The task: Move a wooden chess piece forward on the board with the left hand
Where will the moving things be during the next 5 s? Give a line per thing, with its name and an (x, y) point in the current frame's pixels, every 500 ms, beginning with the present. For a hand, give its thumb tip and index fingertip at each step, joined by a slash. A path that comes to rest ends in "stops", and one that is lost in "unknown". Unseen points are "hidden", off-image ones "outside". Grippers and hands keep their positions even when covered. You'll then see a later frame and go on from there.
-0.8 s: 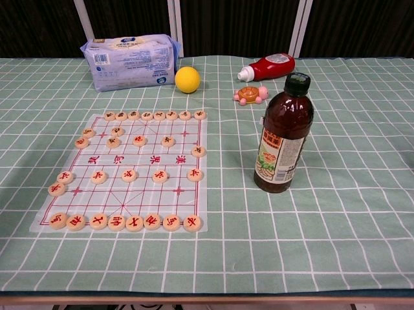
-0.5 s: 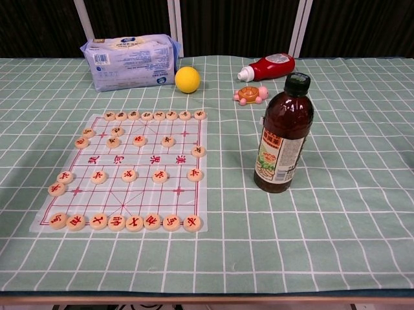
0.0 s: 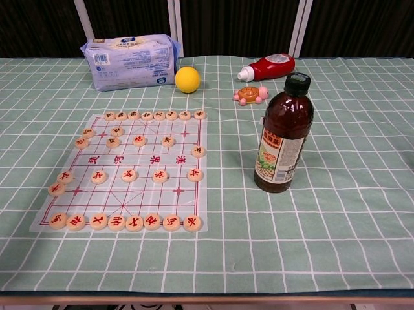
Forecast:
round wooden chess piece with red character: (129, 175) (129, 175) (129, 175) (129, 175) (129, 175) (129, 175) (129, 177) (132, 160) (131, 161) (134, 161) (135, 163)
left robot hand with orange fingertips: outside (50, 152)/(63, 118) (109, 181)/(119, 157) (127, 180)/(135, 161) (129, 183)/(136, 165) (129, 184)/(135, 169) (129, 185)/(133, 170) (133, 167)/(137, 153) (131, 169)/(136, 154) (135, 169)/(138, 156) (134, 167)/(140, 147)

